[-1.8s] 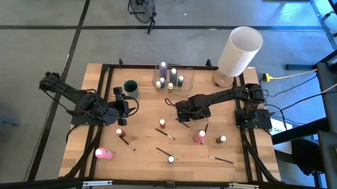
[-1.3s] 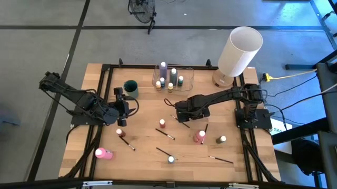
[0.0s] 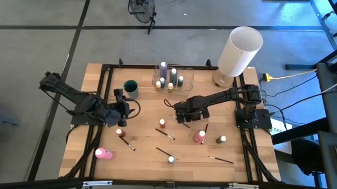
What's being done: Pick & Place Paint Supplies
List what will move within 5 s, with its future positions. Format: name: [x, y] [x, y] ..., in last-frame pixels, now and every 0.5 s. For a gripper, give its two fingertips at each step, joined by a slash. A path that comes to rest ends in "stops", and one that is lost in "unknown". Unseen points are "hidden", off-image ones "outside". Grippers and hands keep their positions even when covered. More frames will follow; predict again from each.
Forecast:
thin brown paintbrush: hidden hidden hidden hidden hidden hidden [184, 98] [175, 97] [162, 99] [155, 103] [151, 106]
robot's left gripper: [134, 101]/[135, 109] [134, 100]/[135, 107] [134, 100]/[135, 108] [134, 100]/[135, 108] [134, 100]/[135, 108] [134, 101]/[135, 109] [134, 110]/[133, 118] [141, 100]/[140, 108] [144, 105]/[142, 109] stops
robot's right gripper: [191, 122]/[194, 121] [192, 121]/[193, 121] [193, 121]/[193, 121] [194, 121]/[194, 121] [195, 123]/[195, 123] [195, 119]/[195, 119] [190, 112]/[190, 112] [176, 107]/[176, 107] [169, 111]/[169, 111] [162, 117]/[162, 117] [160, 119]/[160, 119]

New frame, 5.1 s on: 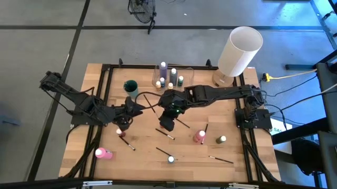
thin brown paintbrush: [151, 106] [151, 106] [151, 106] [151, 106] [151, 106] [151, 106] [151, 106] [152, 106] [145, 97] [128, 87] [118, 85]
robot's left gripper: [145, 108]/[143, 112] [146, 111]/[144, 115] [149, 101]/[146, 104] [153, 99]/[150, 101] [154, 99]/[151, 102] [153, 100]/[151, 102] [152, 100]/[151, 101] [152, 101]/[152, 101] [149, 96]/[149, 97] [137, 83]/[137, 83] [133, 85]/[133, 85]
robot's right gripper: [159, 119]/[159, 119] [159, 119]/[159, 119] [159, 119]/[159, 119] [159, 119]/[159, 119] [159, 119]/[159, 119] [159, 119]/[159, 119] [159, 119]/[159, 119] [159, 119]/[159, 118] [158, 114]/[159, 109] [181, 112]/[183, 106] [190, 104]/[192, 99]

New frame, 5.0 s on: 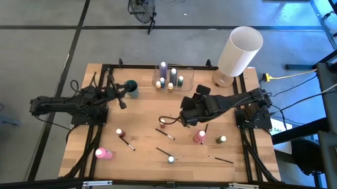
thin brown paintbrush: [118, 85] [122, 79] [124, 78] [125, 80] [126, 86] [132, 96] [137, 103] [139, 108] [141, 112] stops
robot's left gripper: [133, 85]/[133, 85] [126, 78]/[126, 78] [126, 77]/[126, 77] [129, 80]/[129, 81] [129, 84]/[130, 84] [136, 96]/[136, 96] [139, 102]/[139, 102] [139, 106]/[139, 106] [143, 112]/[143, 112] stops
robot's right gripper: [190, 104]/[192, 99] [190, 104]/[192, 98] [188, 102]/[191, 96] [187, 102]/[189, 97] [173, 101]/[175, 96] [152, 110]/[152, 105] [146, 112]/[146, 106] [143, 113]/[144, 102] stops

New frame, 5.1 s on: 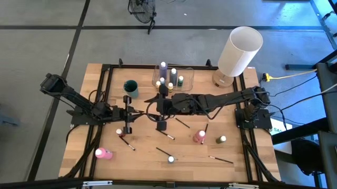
robot's left gripper: [144, 113]/[144, 113] [144, 113]/[144, 113] [144, 113]/[144, 113] [149, 115]/[149, 115] [149, 114]/[149, 114] [149, 113]/[149, 114] [149, 114]/[149, 116] [149, 111]/[150, 118] [141, 108]/[143, 114] [147, 112]/[147, 119] [149, 115]/[148, 121]
robot's right gripper: [143, 113]/[144, 102] [143, 113]/[145, 102] [139, 118]/[139, 107] [140, 118]/[139, 107] [140, 118]/[140, 109] [141, 115]/[141, 114] [142, 116]/[142, 115] [143, 116]/[143, 115] [147, 111]/[147, 111] [145, 116]/[145, 115] [146, 116]/[146, 116]

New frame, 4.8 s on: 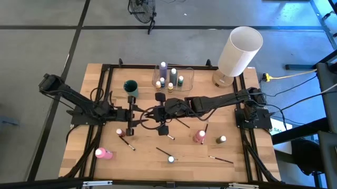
thin brown paintbrush: [145, 114] [145, 114] [146, 113] [138, 94] [131, 84] [129, 81] [129, 82] hidden hidden hidden hidden
robot's left gripper: [149, 113]/[149, 119] [149, 114]/[149, 119] [150, 114]/[150, 114] [142, 91]/[142, 92] [132, 80]/[132, 80] [130, 76]/[130, 76] [130, 78]/[131, 79] [131, 78]/[134, 81] [141, 84]/[143, 91] [131, 117]/[129, 124] [124, 126]/[124, 133]
robot's right gripper: [146, 116]/[146, 116] [146, 116]/[146, 116] [149, 117]/[148, 113] [166, 106]/[170, 96] [185, 101]/[193, 93] [186, 103]/[194, 94] [186, 103]/[194, 94] [186, 103]/[194, 94] [186, 103]/[194, 95] [186, 100]/[194, 92] [187, 98]/[194, 91]

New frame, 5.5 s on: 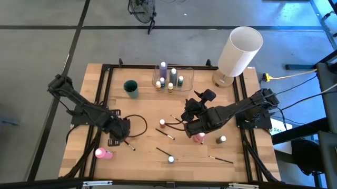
robot's left gripper: [120, 128]/[119, 133] [120, 128]/[120, 134] [119, 128]/[119, 134] [118, 129]/[118, 135] [119, 129]/[119, 135] [119, 130]/[120, 136] [118, 129]/[120, 137] [115, 132]/[118, 140] [114, 129]/[118, 136] stops

